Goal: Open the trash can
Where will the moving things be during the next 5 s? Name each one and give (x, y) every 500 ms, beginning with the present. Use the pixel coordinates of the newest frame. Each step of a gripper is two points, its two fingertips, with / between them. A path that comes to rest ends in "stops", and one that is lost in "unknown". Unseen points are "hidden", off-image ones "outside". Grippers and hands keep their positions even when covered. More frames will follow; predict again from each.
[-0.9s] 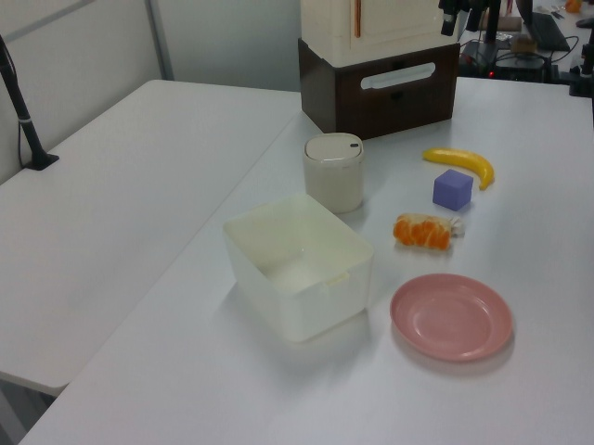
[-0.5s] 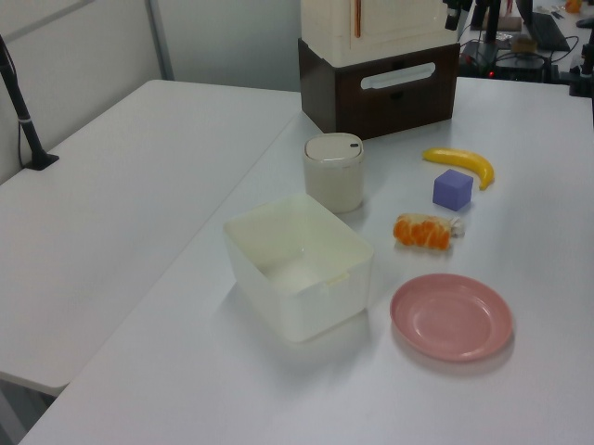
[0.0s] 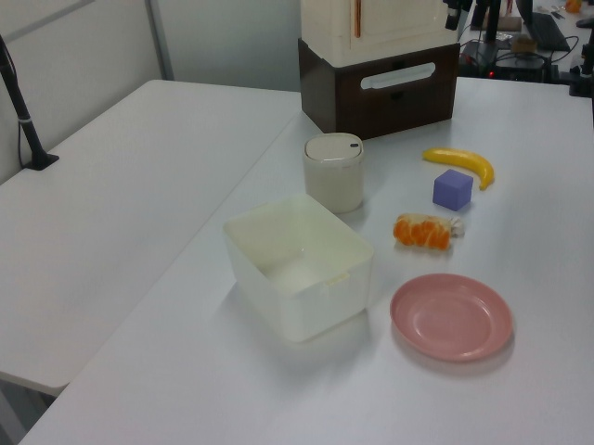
gripper: (476, 26)/(452, 29) (479, 24)/(454, 29) (480, 25)/(456, 31) (481, 24)/(457, 33) (479, 27)/(455, 35) (479, 27)/(455, 35) (475, 30)/(457, 38) (446, 68)/(445, 69) (399, 101)/(399, 101) (374, 128)/(373, 128) (356, 136)/(356, 136)

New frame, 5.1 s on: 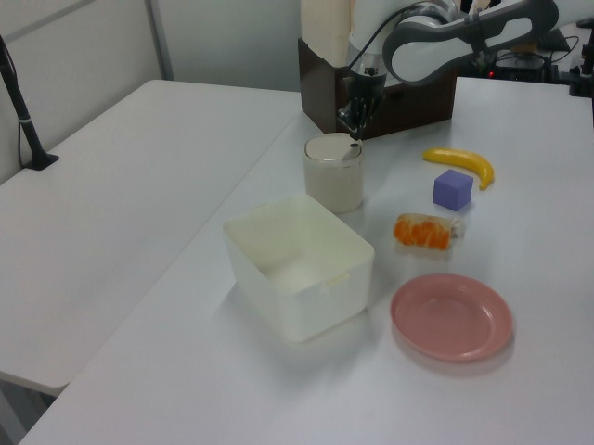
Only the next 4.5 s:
gripper: (356, 137)/(355, 137) (353, 138)/(352, 138) (352, 142)/(352, 142) (351, 143)/(351, 143) (350, 134)/(349, 135) (365, 81)/(365, 81) (433, 20)/(433, 21) (477, 8)/(477, 8) (483, 16)/(472, 19) (490, 8)/(470, 17)

